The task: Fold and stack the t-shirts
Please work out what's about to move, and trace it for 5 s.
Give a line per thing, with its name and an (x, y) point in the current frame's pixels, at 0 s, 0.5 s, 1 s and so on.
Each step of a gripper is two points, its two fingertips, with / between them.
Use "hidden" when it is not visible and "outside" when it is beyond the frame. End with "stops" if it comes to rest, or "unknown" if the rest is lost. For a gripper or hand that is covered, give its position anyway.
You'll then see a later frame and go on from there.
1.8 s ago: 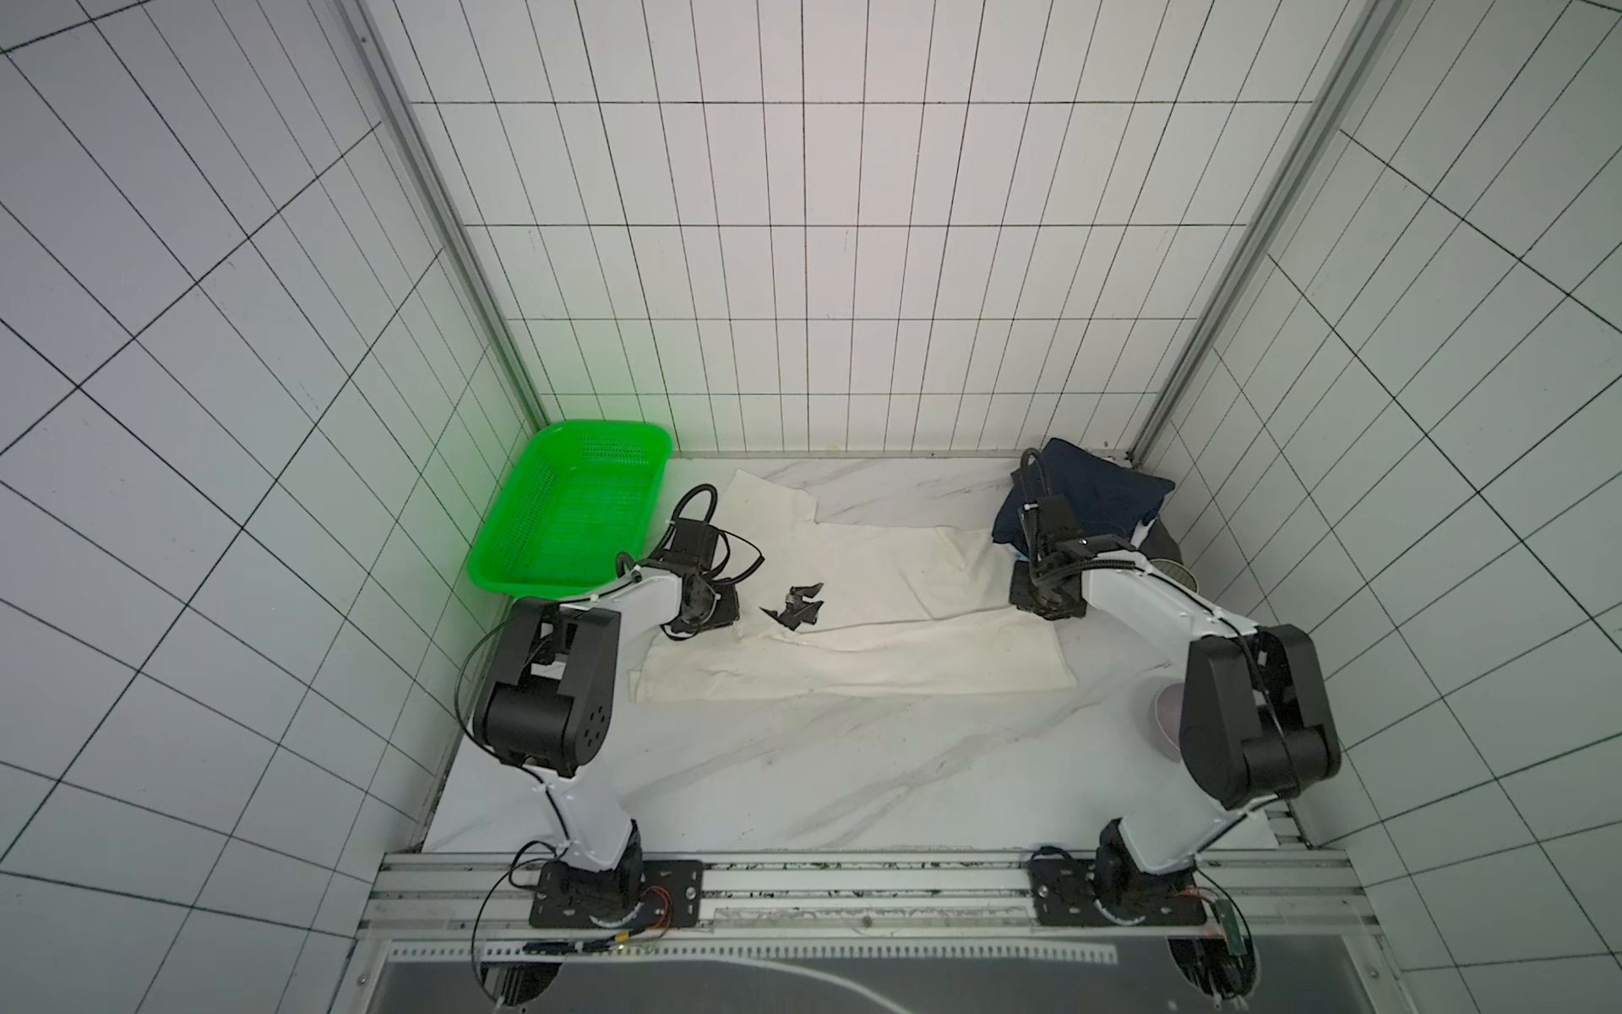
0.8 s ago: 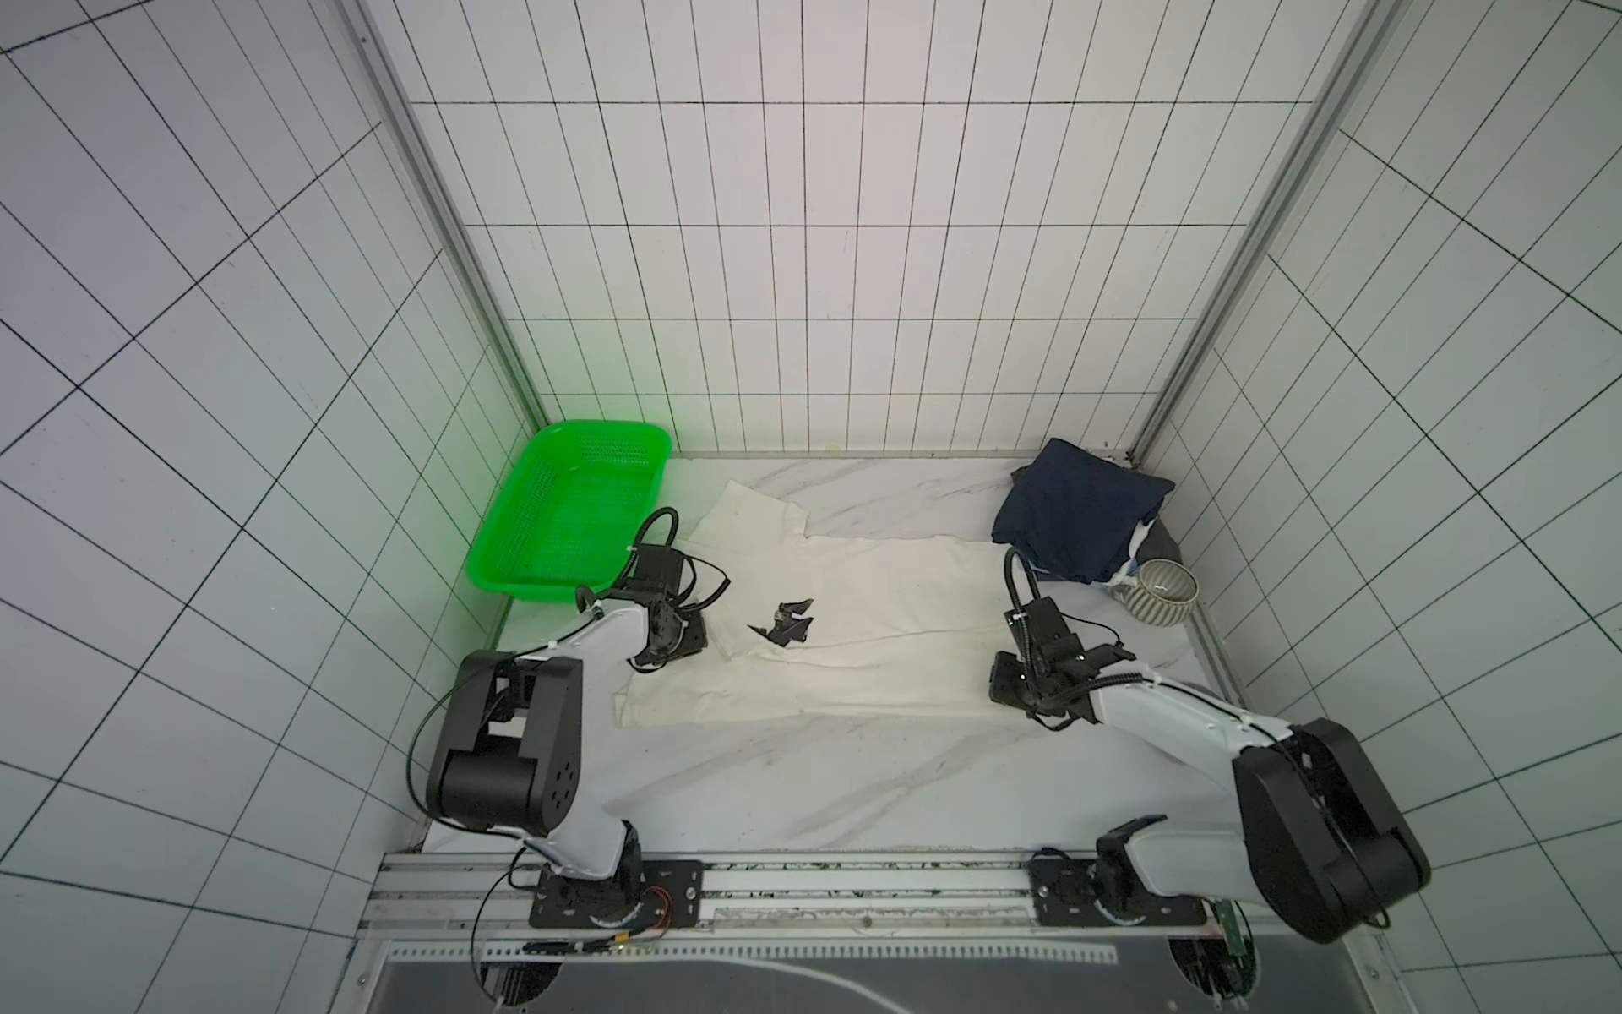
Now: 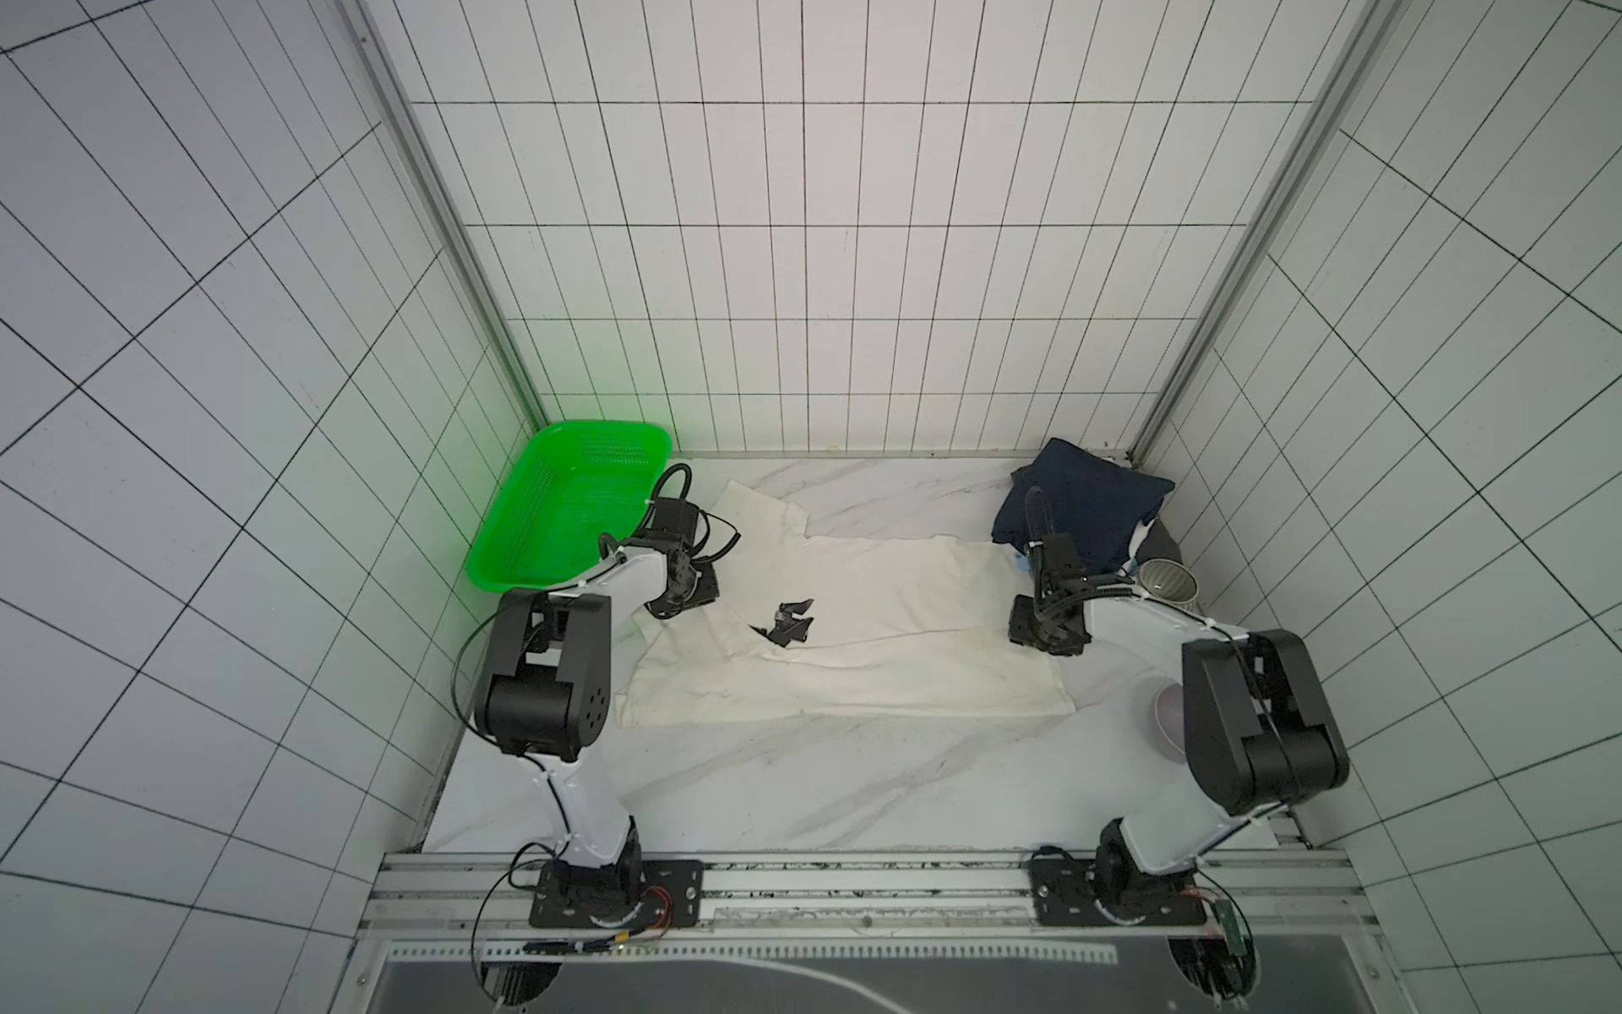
robot's left gripper: (686, 599)/(707, 593) (701, 593)/(703, 592) (697, 573)/(699, 573) (693, 574)/(694, 574) (691, 577)/(692, 577) (664, 605)/(665, 605) (641, 647)/(643, 646) (665, 636)/(667, 636) (671, 622)/(672, 621) (670, 644)/(672, 643) (640, 661)/(642, 660)
robot's right gripper: (1018, 628)/(1044, 635) (1027, 617)/(1033, 618) (1037, 604)/(1037, 605) (1020, 620)/(1041, 624) (1030, 621)/(1030, 621) (1036, 635)/(1036, 635) (1052, 672)/(1052, 672) (1070, 646)/(1070, 646) (1055, 639)/(1055, 640) (1044, 672)/(1044, 672) (1061, 691)/(1061, 691)

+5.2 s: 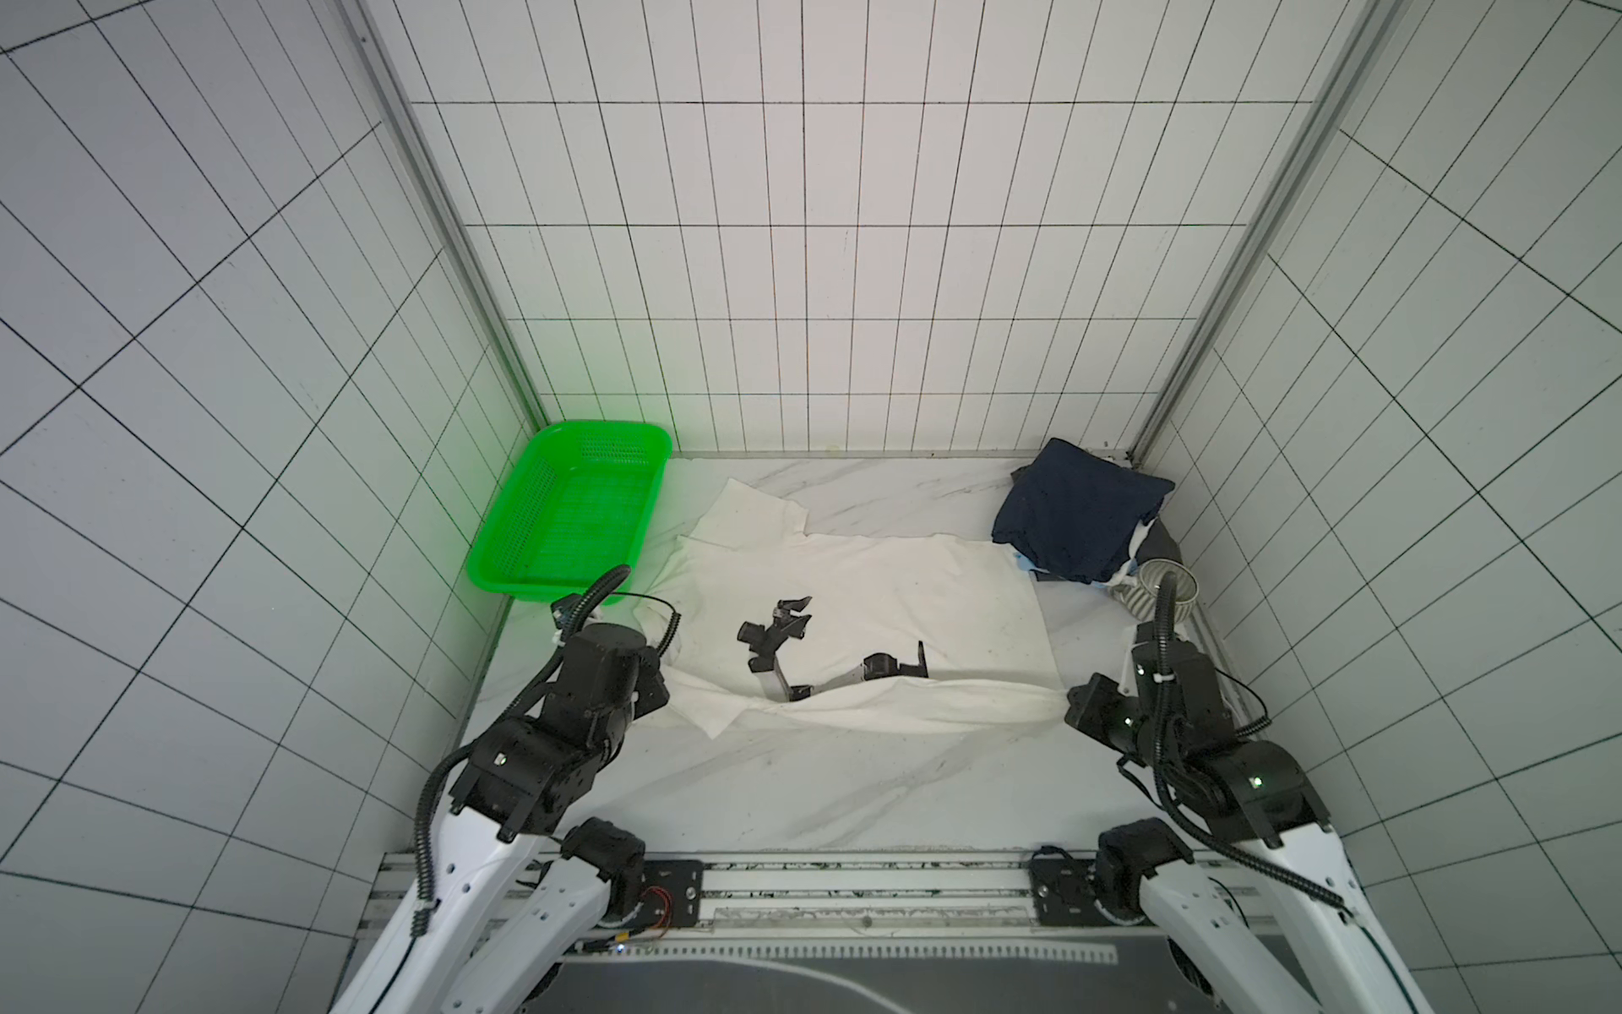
robot's left gripper: (635, 664)/(636, 663) (657, 667)/(659, 667) (664, 630)/(666, 629) (676, 621)/(677, 620) (675, 586)/(701, 579) (712, 609)/(763, 595) (717, 643)/(759, 629) (731, 627)/(746, 623) (745, 615)/(747, 615) stops
robot's right gripper: (1068, 691)/(1069, 691) (1053, 665)/(1053, 665) (1048, 649)/(1048, 650) (1044, 661)/(1044, 661) (992, 622)/(1047, 639) (943, 661)/(977, 664) (969, 652)/(1003, 658) stops

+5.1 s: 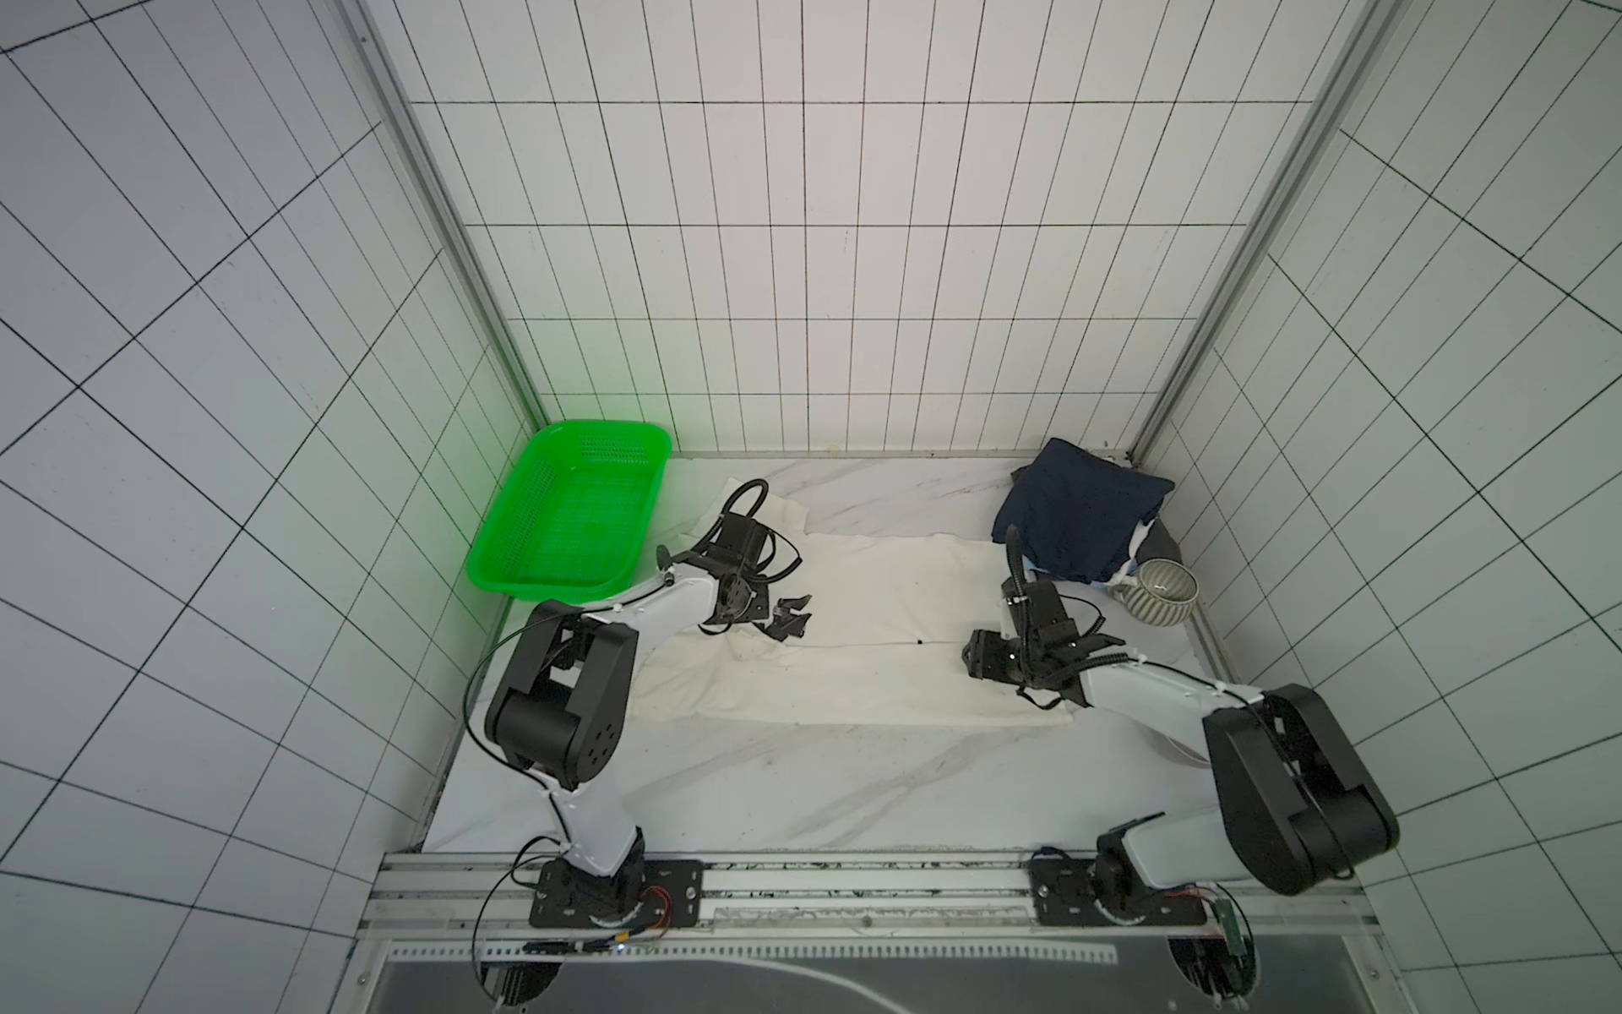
robot's left gripper: (741, 606)/(743, 606) (753, 593)/(755, 593) (732, 587)/(759, 584) (784, 625)/(792, 624) (735, 623)/(789, 614) (646, 681)/(701, 655) (642, 662)/(697, 634) (679, 699)/(731, 672) (642, 708)/(693, 672) (713, 484)/(754, 468) (730, 485)/(759, 475)
robot's right gripper: (962, 652)/(993, 657) (958, 650)/(991, 654) (923, 665)/(960, 664) (935, 674)/(972, 674) (955, 687)/(992, 693) (977, 664)/(1014, 680) (980, 652)/(1015, 666) (951, 666)/(988, 679) (970, 680)/(1010, 698) (967, 547)/(1001, 556) (941, 558)/(976, 563)

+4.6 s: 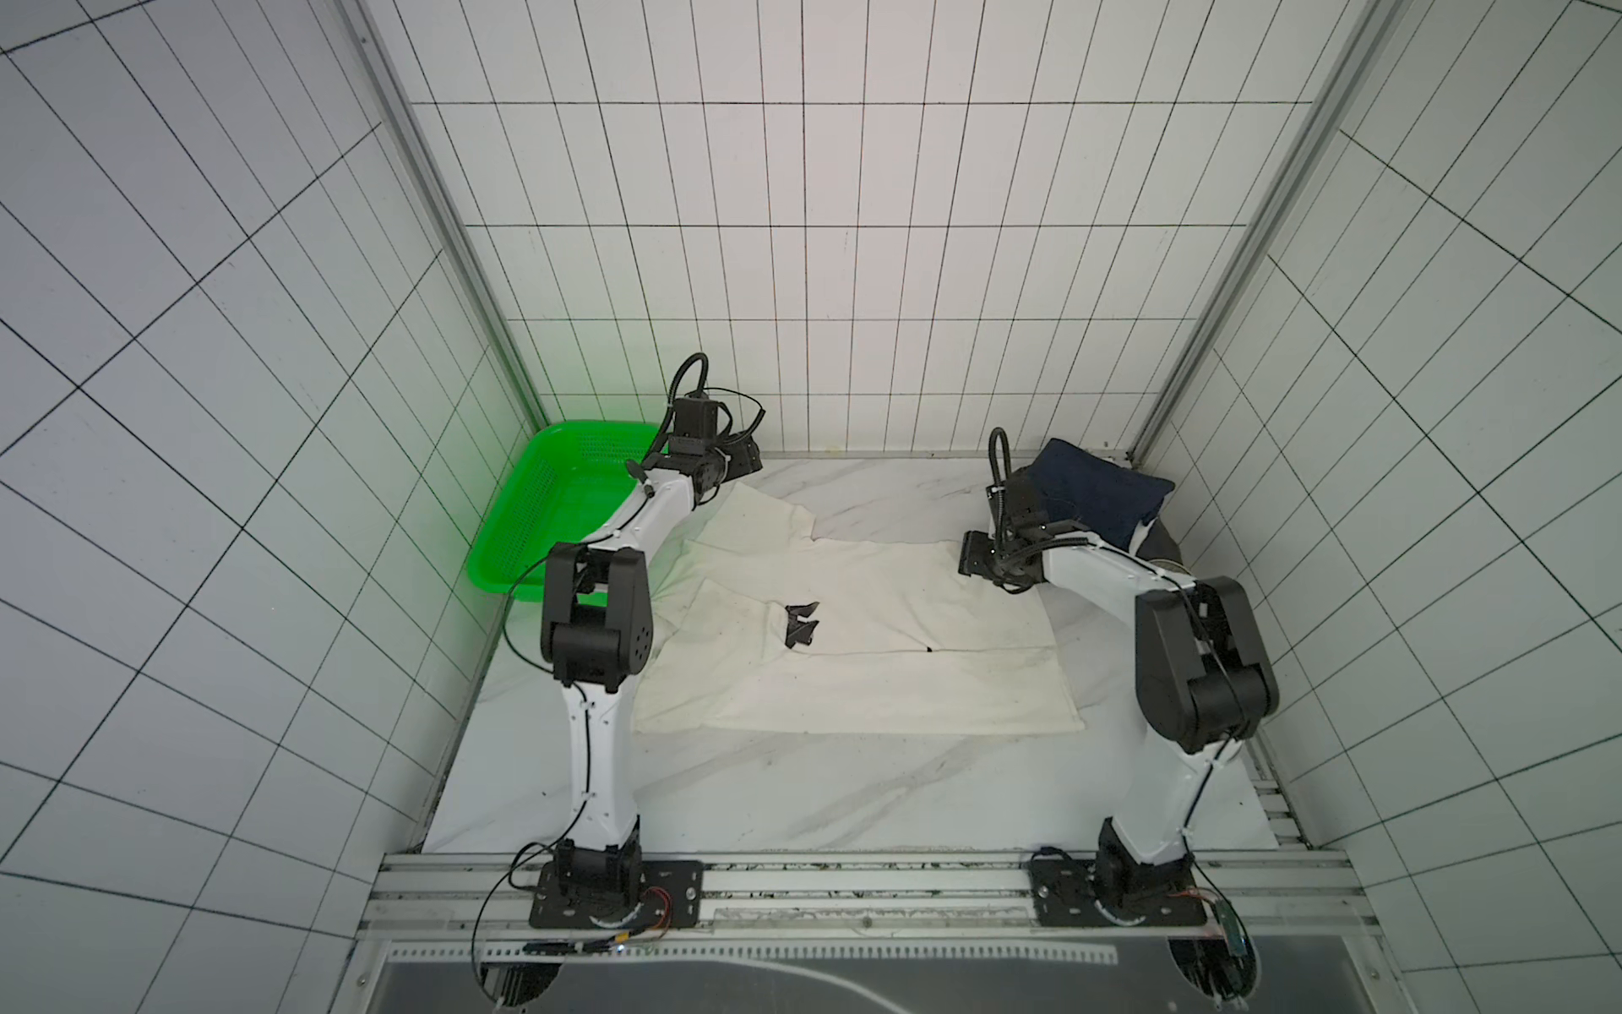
robot's left gripper: (720, 463)/(758, 449) (731, 485)/(758, 475) (739, 479)/(742, 477) (736, 490)/(737, 490) (741, 471)/(742, 470) (737, 456)/(738, 456) (722, 452)/(722, 452) (687, 530)/(688, 530) (677, 591)/(678, 590) (674, 619)/(675, 619) (664, 630)/(664, 629)
robot's right gripper: (962, 554)/(996, 561) (932, 557)/(967, 562) (870, 594)/(903, 594) (872, 615)/(906, 615) (939, 549)/(975, 552) (951, 536)/(964, 536) (1006, 490)/(1006, 490) (1031, 570)/(1031, 570) (1039, 571)/(1042, 572) (1037, 581)/(1055, 589) (962, 601)/(979, 604)

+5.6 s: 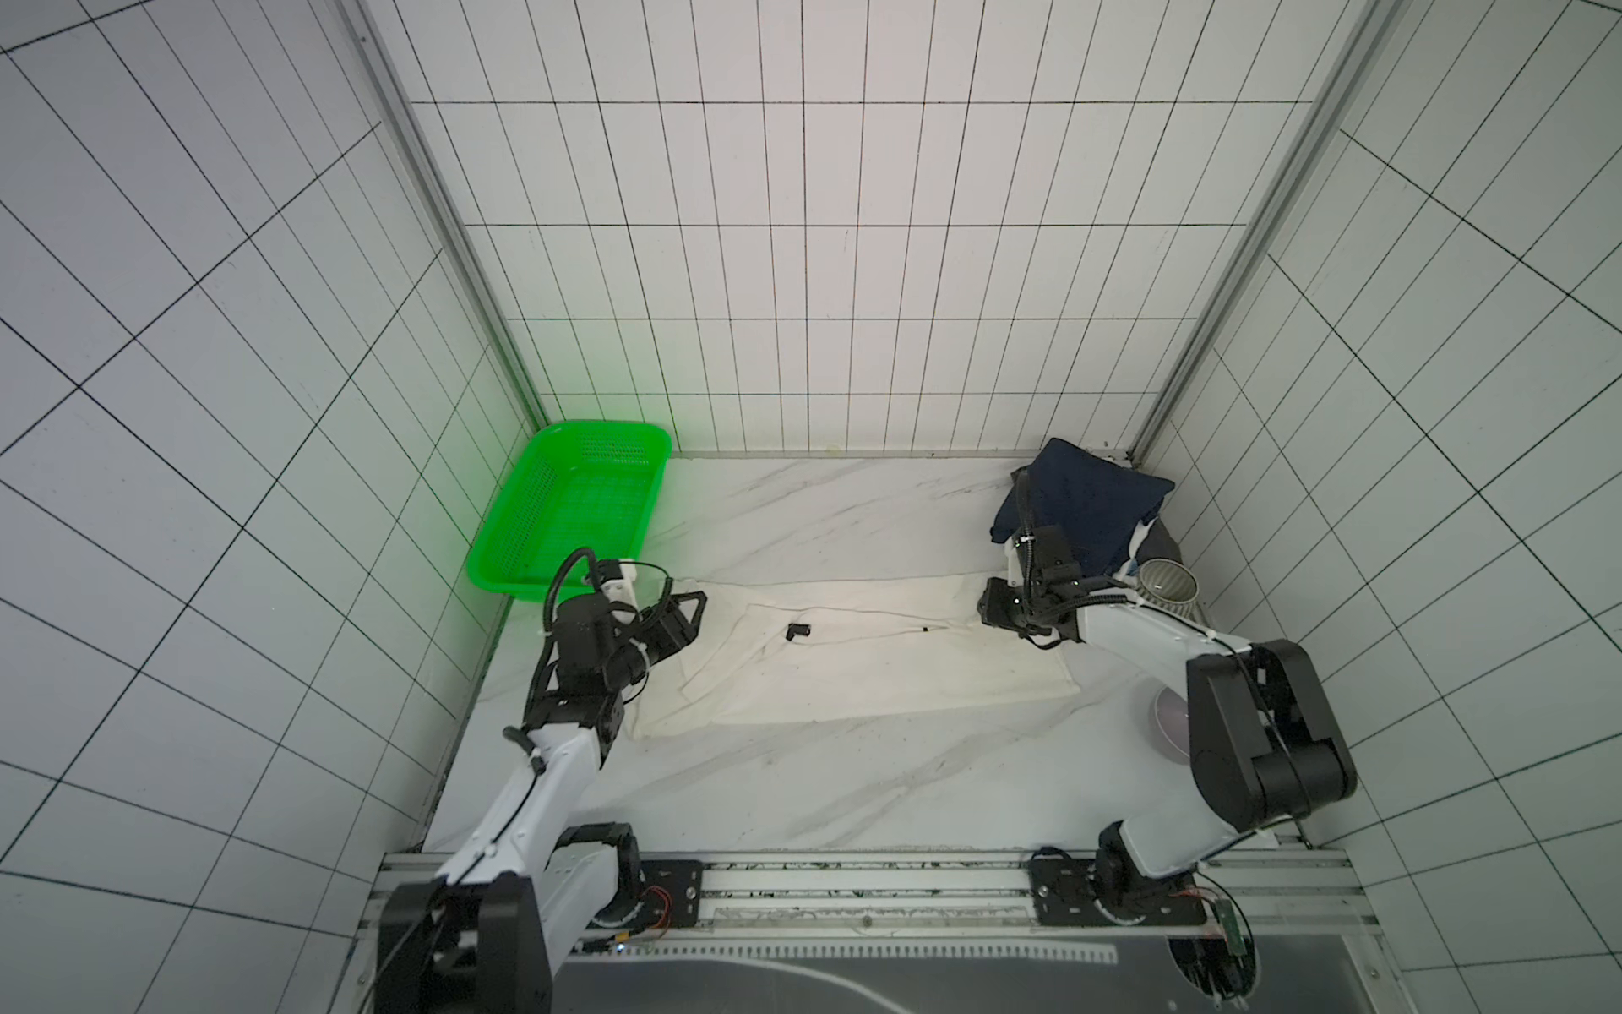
white t-shirt with black print: (847, 651) (847, 651) (847, 651) (848, 664) (852, 669) (852, 669) (851, 669) (850, 669) (849, 669) (869, 638) (878, 662)
robot's left gripper: (675, 612)/(700, 597) (748, 612)/(773, 609) (735, 607)/(765, 604) (751, 621)/(775, 623) (769, 643)/(770, 643) (805, 678)/(815, 681) (770, 669)/(791, 670) (710, 679)/(725, 675) (724, 633)/(742, 629) (791, 551)/(806, 547) (846, 499)/(862, 495)
robot's right gripper: (978, 603)/(998, 608) (898, 590)/(914, 590) (874, 629)/(888, 625) (884, 635)/(897, 631) (910, 625)/(923, 624) (928, 620)/(941, 620) (920, 621)/(933, 621) (897, 625)/(910, 624) (951, 626)/(970, 627) (932, 652)/(954, 654) (920, 676)/(952, 677)

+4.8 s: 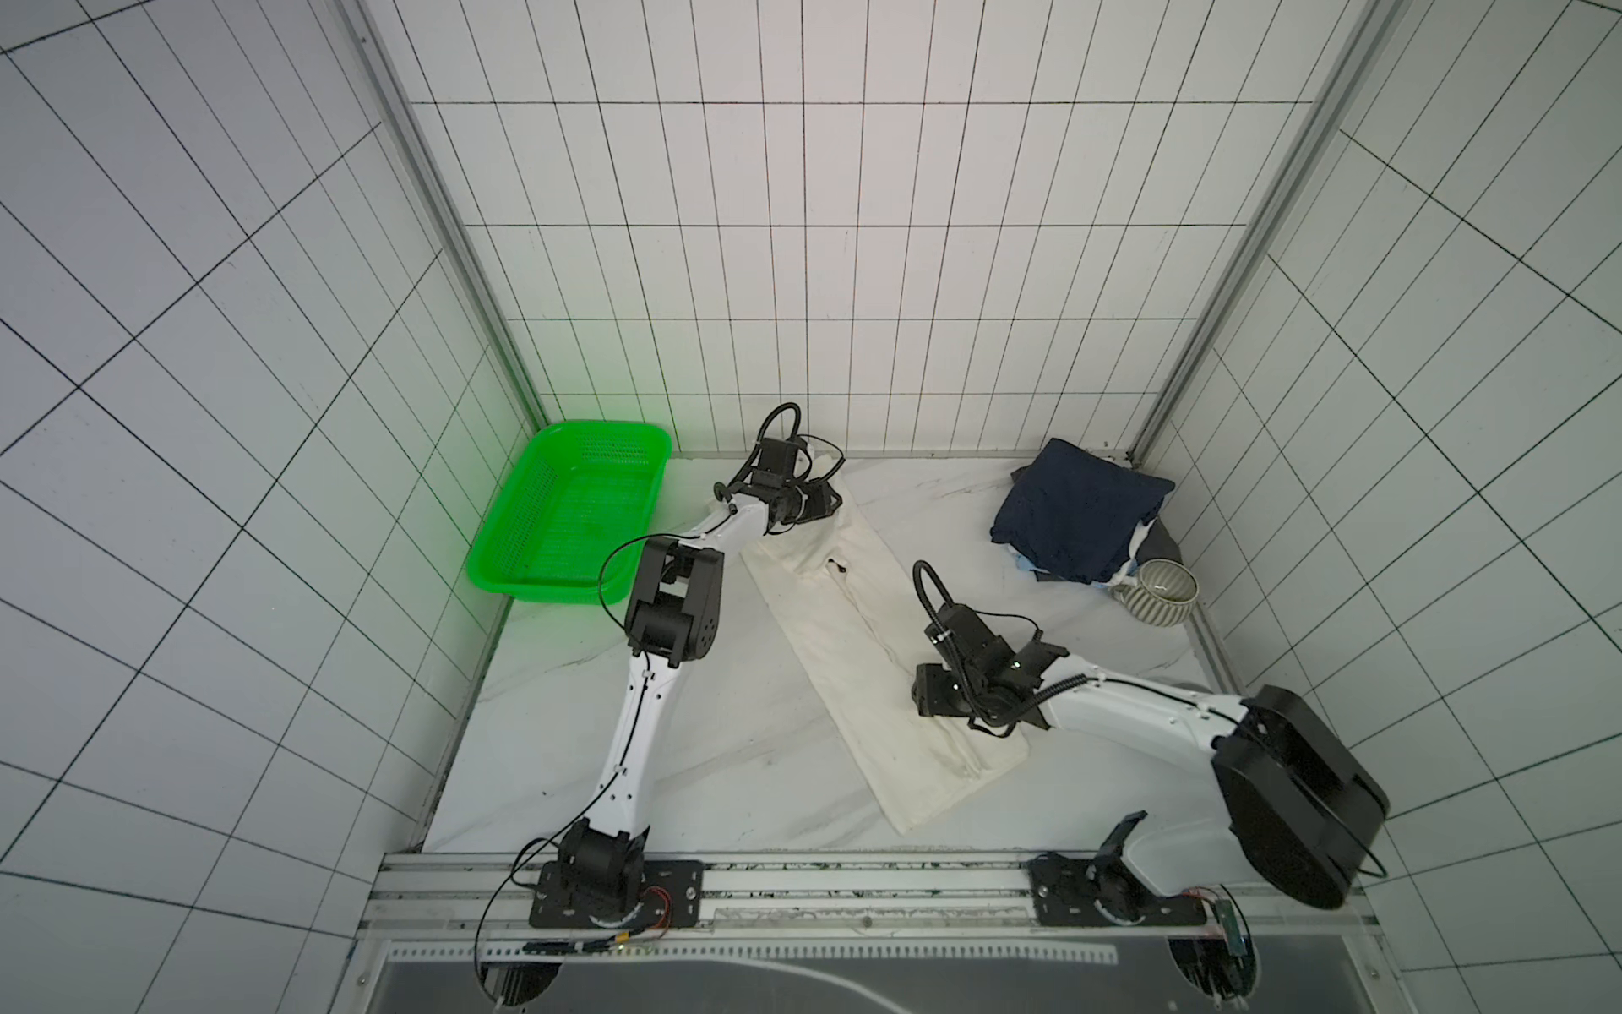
white t-shirt with black print: (879, 662) (877, 662) (843, 653) (836, 651) (836, 651) (836, 651) (836, 651) (837, 651) (842, 640) (847, 584) (849, 575)
robot's left gripper: (830, 504)/(844, 501) (832, 503)/(850, 499) (874, 510)/(890, 506) (826, 497)/(871, 491) (749, 729)/(798, 730) (734, 771)/(766, 768) (748, 796)/(773, 792) (757, 808)/(762, 808) (771, 785)/(772, 784) (768, 661)/(769, 661) (795, 579)/(797, 579)
robot's right gripper: (909, 691)/(939, 692) (915, 710)/(942, 708) (845, 754)/(870, 749) (870, 760)/(911, 754) (881, 822)/(915, 815) (904, 810)/(911, 808) (884, 823)/(909, 817) (879, 829)/(911, 823) (914, 806)/(915, 806) (917, 666)/(918, 666) (916, 592)/(916, 592)

